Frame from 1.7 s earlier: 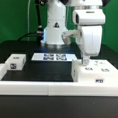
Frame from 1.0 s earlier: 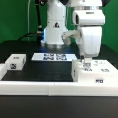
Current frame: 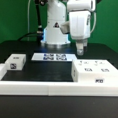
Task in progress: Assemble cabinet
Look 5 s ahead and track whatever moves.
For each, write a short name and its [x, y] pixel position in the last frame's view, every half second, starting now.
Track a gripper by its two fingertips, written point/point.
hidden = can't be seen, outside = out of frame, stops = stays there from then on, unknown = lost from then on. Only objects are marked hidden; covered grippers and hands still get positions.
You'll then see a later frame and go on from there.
gripper: [81, 55]/[84, 52] [80, 57]/[85, 54] [72, 57]/[89, 54] [71, 59]/[94, 56] [78, 60]/[101, 59] [79, 64]/[101, 63] [79, 64]/[101, 64] [78, 69]/[100, 69] [77, 70]/[99, 70] [75, 71]/[97, 71] [78, 71]/[96, 71]

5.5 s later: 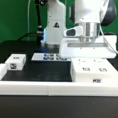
white cabinet body with doors: [93, 71] [93, 70] [93, 67] [93, 64] [93, 64] [94, 63] [94, 61] [93, 61] [92, 60] [93, 60] [93, 59]
gripper: [84, 71]/[90, 71] [87, 71]/[87, 71] [86, 66]/[86, 66] [88, 54]/[88, 54] [89, 53]/[89, 53] [90, 47]/[90, 47] [90, 46]/[90, 46] [91, 42]/[92, 42] [90, 43]/[90, 43] [91, 40]/[91, 40] [93, 39]/[93, 39]

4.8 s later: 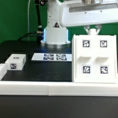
white cabinet body with doors: [94, 59] [92, 59] [89, 63] stops
gripper: [93, 39]/[93, 39] [91, 39]/[91, 39] [93, 35]/[93, 35] [90, 36]/[97, 35] [81, 37]/[105, 34] [78, 39]/[103, 39] [75, 43]/[98, 43] [62, 44]/[85, 44] [32, 48]/[54, 48] [18, 48]/[39, 48] [6, 50]/[27, 51]

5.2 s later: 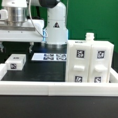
white rectangular cabinet top: [16, 62] [16, 62] [16, 62] [16, 61] [16, 60] [28, 51] [42, 40] [56, 29] [69, 27] [81, 26] [89, 26]
gripper: [5, 52]/[26, 52] [4, 57]/[25, 58] [4, 59]/[25, 60] [8, 59]/[22, 60] [8, 59]/[22, 59] [18, 43]/[34, 43] [47, 24]/[64, 25] [51, 24]/[69, 25] [63, 21]/[82, 22] [77, 22]/[97, 23] [77, 23]/[97, 24]

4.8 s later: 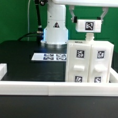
white cabinet body with doors: [89, 63] [89, 63] [88, 63] [88, 63] [87, 63] [87, 63] [87, 63] [89, 63] [90, 63] [92, 63] [92, 63]
white rectangular cabinet top: [88, 26] [90, 26] [92, 29] [91, 32] [90, 34] [89, 34] [87, 34] [90, 34] [93, 35] [94, 35] [94, 35]
gripper: [77, 22]/[97, 23] [78, 24]/[98, 26] [79, 27]/[99, 28] [77, 31]/[97, 32] [77, 31]/[97, 32] [77, 31]/[98, 32] [79, 31]/[99, 32] [86, 32]/[100, 32] [92, 32]/[98, 32] [98, 32]/[97, 33] [99, 25]/[99, 24]

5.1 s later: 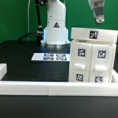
gripper: [99, 24]/[100, 22] [96, 25]/[107, 24] [91, 25]/[117, 23] [88, 25]/outside [93, 26]/[114, 25] [96, 29]/[106, 27] [93, 32]/[99, 31] [93, 33]/[98, 31] [90, 32]/[100, 31] [86, 32]/[104, 32] [85, 32]/[106, 33]

